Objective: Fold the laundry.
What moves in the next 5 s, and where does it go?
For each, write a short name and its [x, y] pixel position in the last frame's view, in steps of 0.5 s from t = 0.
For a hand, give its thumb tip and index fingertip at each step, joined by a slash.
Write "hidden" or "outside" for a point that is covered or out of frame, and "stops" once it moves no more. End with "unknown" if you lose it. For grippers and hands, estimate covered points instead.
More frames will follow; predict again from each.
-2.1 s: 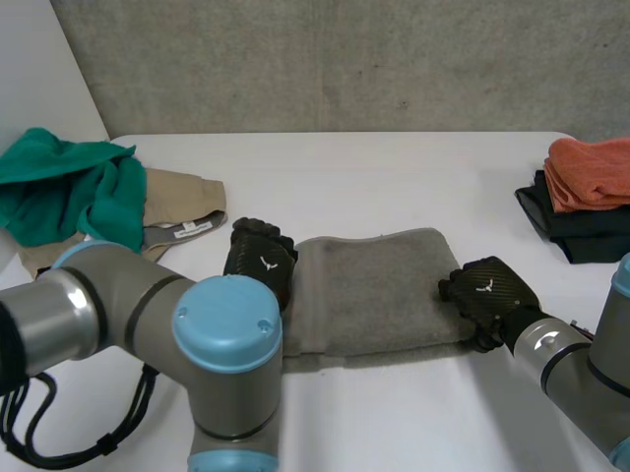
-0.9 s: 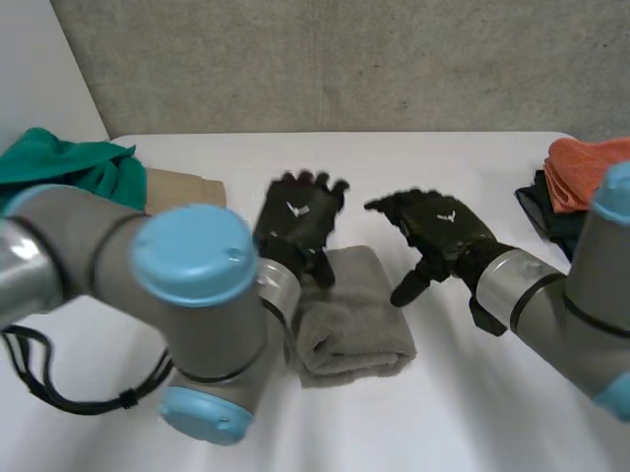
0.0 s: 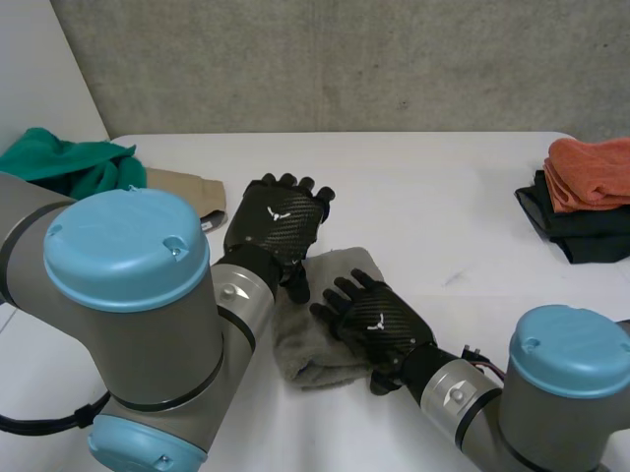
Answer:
gray towel: [335, 318] [346, 284] [437, 195] [598, 143] [599, 160] stops
green towel: [71, 192] [71, 192] [71, 192] [71, 192] [71, 192] [71, 192] [72, 192] [105, 186] [265, 233] [431, 321] [431, 321]
left robot hand: [301, 299]/[330, 193] [305, 300]/[336, 192] [336, 270]/[379, 152] [364, 274]/[419, 154] [366, 283]/[423, 164] [250, 217]/[285, 102] [119, 174]/[131, 91] [127, 182]/[140, 140] [235, 202]/[262, 141] [362, 298]/[404, 209] [423, 312]/[465, 241]
right robot hand: [376, 388]/[313, 309] [375, 325]/[338, 269] [418, 211]/[398, 165] outside outside outside [528, 206]/[497, 99] [490, 299]/[452, 210] [508, 269]/[483, 171] [523, 267]/[502, 168] [571, 302]/[540, 210]

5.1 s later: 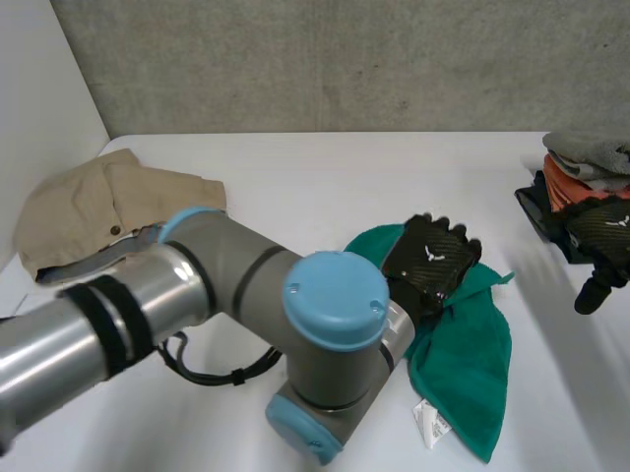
green towel: [431, 321] [389, 306] [364, 285] [347, 275] [341, 293] [343, 311] [344, 308] [341, 302] [322, 289] [365, 243] [383, 250]
left robot hand: [435, 315]/[477, 247] [366, 291]/[394, 239] [319, 261]/[336, 214] [269, 262]/[280, 219] [243, 295]/[259, 230] [263, 321]/[288, 226] [263, 348]/[278, 273] [257, 355]/[266, 297] [235, 284]/[242, 236] [197, 220]/[202, 176] [194, 232]/[198, 195]
right robot hand: [581, 309]/[547, 218] [481, 359]/[471, 269] [448, 285]/[436, 237] [454, 211]/[440, 190] [497, 228]/[473, 177] [533, 289]/[489, 202] [535, 315]/[492, 228] [526, 330]/[486, 250] [468, 301]/[448, 255] [512, 197]/[492, 162] [518, 177]/[490, 114]

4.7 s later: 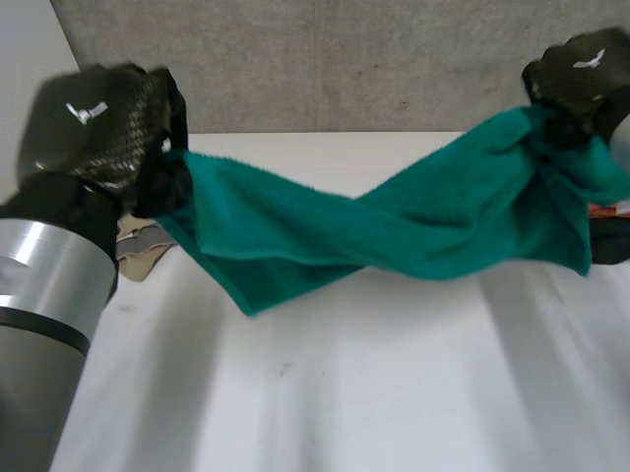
green towel: [399, 216] [372, 272] [366, 272] [349, 252] [351, 245] [353, 238] [351, 256] [349, 267] [349, 269] [356, 260] [359, 256]
left robot hand: [177, 197]/[181, 152] [205, 256]/[209, 224] [204, 263]/[209, 228] [189, 238]/[193, 202] [193, 243]/[200, 203] [197, 248]/[207, 205] [200, 280]/[217, 221] [188, 357]/[214, 288] [210, 355]/[232, 298] [211, 306]/[226, 260] [209, 284]/[221, 244]
right robot hand: [556, 136]/[532, 98] [492, 205]/[462, 124] [479, 307]/[451, 254] [541, 226]/[519, 195] [529, 241]/[505, 206] [517, 256]/[492, 217] [503, 300]/[475, 258] [501, 317]/[472, 275] [500, 325]/[471, 281] [519, 338]/[480, 272] [515, 338]/[487, 277]

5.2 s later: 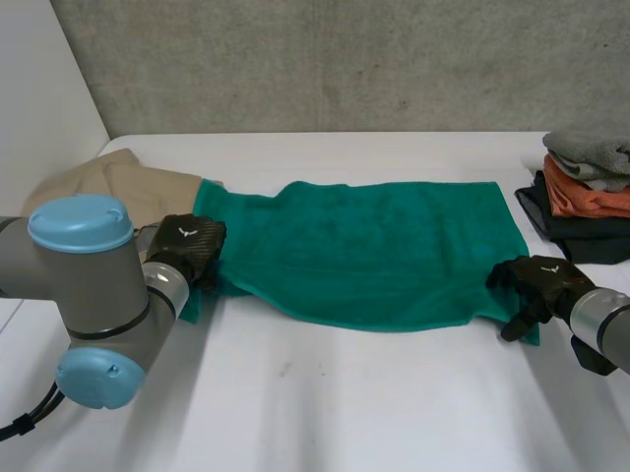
green towel: [359, 256] [374, 238] [371, 193] [364, 107] [377, 288] [387, 303] [394, 291] [397, 292] [411, 299] [377, 301] [362, 305]
left robot hand: [211, 285]/[222, 246] [181, 291]/[198, 248] [179, 326]/[211, 281] outside [177, 405]/[206, 368] [216, 274]/[234, 238] [240, 248]/[259, 195] [223, 288]/[247, 208] [215, 290]/[240, 206] [226, 261]/[252, 169] [259, 302]/[285, 218]
right robot hand: [506, 335]/[489, 283] [620, 206]/[592, 167] [586, 285]/[547, 252] outside [591, 364]/[551, 333] [543, 278]/[519, 243] [547, 266]/[523, 206] [571, 316]/[535, 241] [530, 248]/[501, 194] [419, 281]/[364, 212] [438, 315]/[390, 256]

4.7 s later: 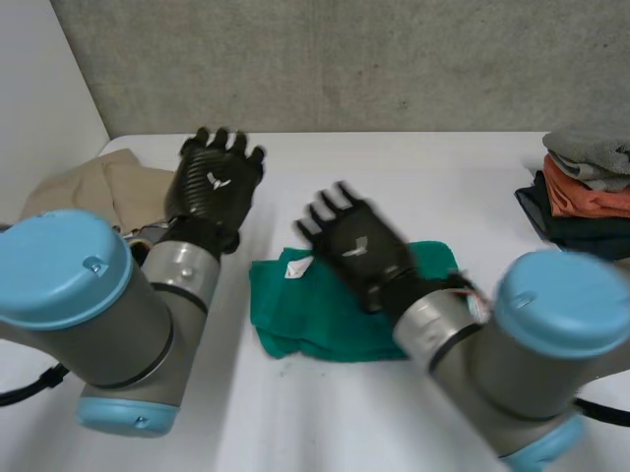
green towel: [359, 302] [364, 308] [359, 307] [369, 307] [349, 311] [330, 315] [310, 319] [310, 319] [330, 256] [450, 151] [609, 88]
left robot hand: [232, 246]/[259, 151] [278, 339]/[302, 262] [186, 319]/[220, 216] [225, 302]/[244, 198] [240, 310]/[258, 211] [255, 318]/[272, 224] [270, 326]/[286, 237] [299, 273]/[339, 168] [300, 259]/[341, 146] [311, 249]/[356, 129] [330, 259]/[379, 137]
right robot hand: [368, 305]/[298, 226] [484, 323]/[452, 275] [378, 300]/[332, 218] [493, 327]/[471, 281] [462, 320]/[436, 265] [430, 312]/[400, 248] [399, 304]/[364, 231] [359, 385]/[306, 313] [372, 281]/[331, 223] [379, 218]/[346, 169] outside

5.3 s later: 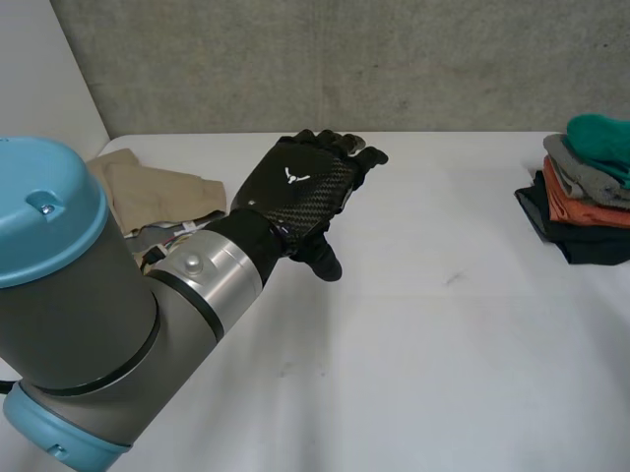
khaki shorts: [116, 216] [116, 216] [116, 216] [118, 216] [156, 213] [255, 226] [300, 250] [304, 258] [309, 271] stops
left robot hand: [334, 275]/[384, 157] [358, 289]/[422, 162] [274, 212]/[311, 85] [111, 238]/[132, 178] [186, 195]/[195, 161] [271, 206]/[287, 142] [242, 265]/[266, 177] [268, 330]/[287, 258] [329, 353]/[335, 290] [237, 251]/[249, 165] [224, 230]/[253, 173]
right robot hand: outside outside outside [440, 329]/[389, 258] [462, 316]/[419, 244] [484, 296]/[455, 217] [449, 306]/[425, 227] [426, 307]/[405, 231] [432, 296]/[419, 220] [388, 297]/[386, 226] [342, 311]/[350, 256]

